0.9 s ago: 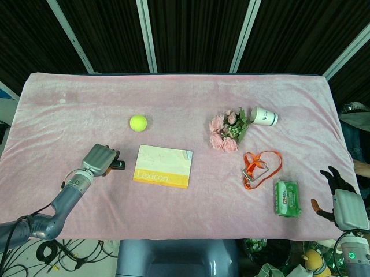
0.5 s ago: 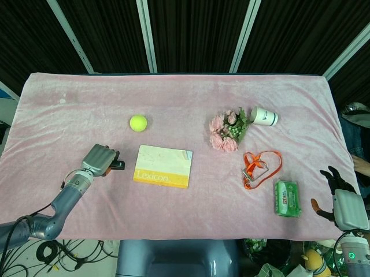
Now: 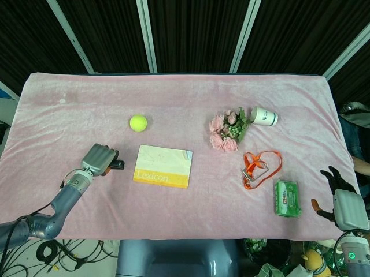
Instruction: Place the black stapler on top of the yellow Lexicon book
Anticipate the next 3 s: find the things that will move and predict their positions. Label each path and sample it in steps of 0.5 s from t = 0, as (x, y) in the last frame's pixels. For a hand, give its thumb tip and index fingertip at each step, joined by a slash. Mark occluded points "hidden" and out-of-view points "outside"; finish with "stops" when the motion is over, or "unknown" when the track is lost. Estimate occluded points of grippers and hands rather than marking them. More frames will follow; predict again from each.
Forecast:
black stapler: (109, 163) (109, 163) (127, 158) (149, 158) (160, 164) (162, 166) (162, 166)
left robot hand: (109, 168)/(117, 154) (109, 168)/(117, 154) (127, 163)/(135, 148) (149, 163)/(158, 148) (160, 170)/(170, 153) (156, 172)/(169, 147) (102, 173)/(110, 144)

